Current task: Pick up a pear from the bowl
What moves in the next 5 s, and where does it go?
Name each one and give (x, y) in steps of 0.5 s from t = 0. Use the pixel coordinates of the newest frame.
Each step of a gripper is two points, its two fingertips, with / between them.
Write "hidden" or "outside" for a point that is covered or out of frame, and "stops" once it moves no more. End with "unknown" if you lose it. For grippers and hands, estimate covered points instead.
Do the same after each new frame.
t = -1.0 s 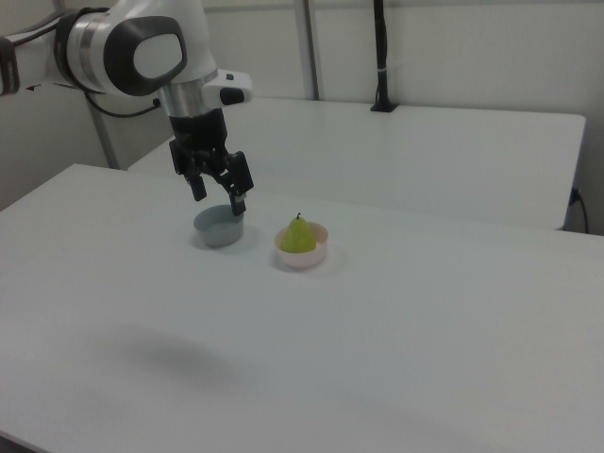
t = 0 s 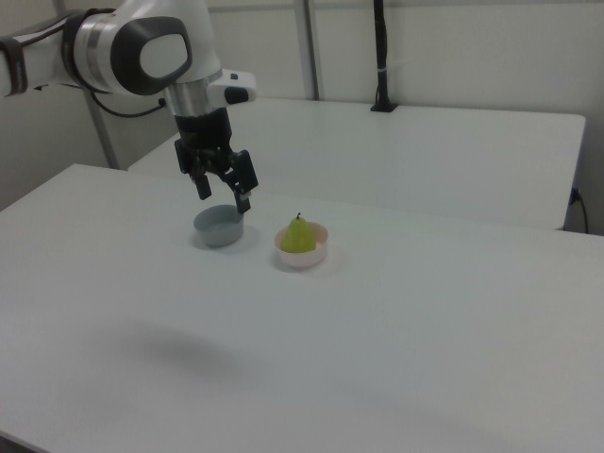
green pear: (298, 240) (298, 240) (298, 240) (298, 240) (298, 240) (298, 240) (300, 240) (300, 239) (299, 234) (276, 234) (252, 235)
gripper: (245, 210)/(210, 198) (285, 195)/(251, 186) (303, 189)/(270, 182) (309, 212)/(276, 206) (314, 231)/(282, 226) (315, 238)/(284, 233) (312, 242)/(289, 238) (312, 241)/(290, 238) (310, 234)/(289, 232) (308, 205)/(286, 203) (291, 207)/(268, 204)

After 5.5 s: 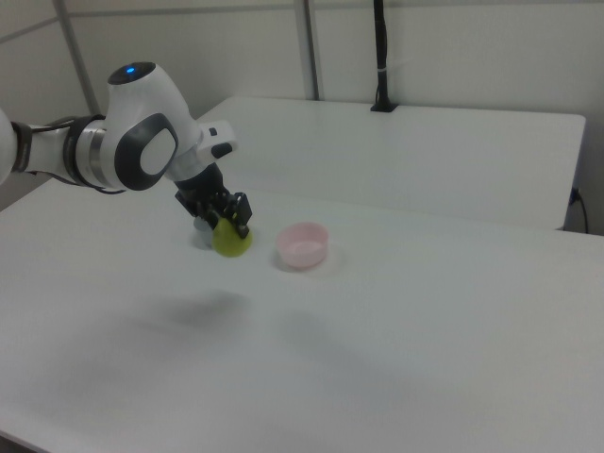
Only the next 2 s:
green pear: (230, 235) (222, 273) (218, 294) stops
gripper: (245, 234)/(221, 229) (233, 280)/(209, 276) (232, 290)/(207, 287) (239, 272)/(203, 267) (228, 221)/(193, 214)

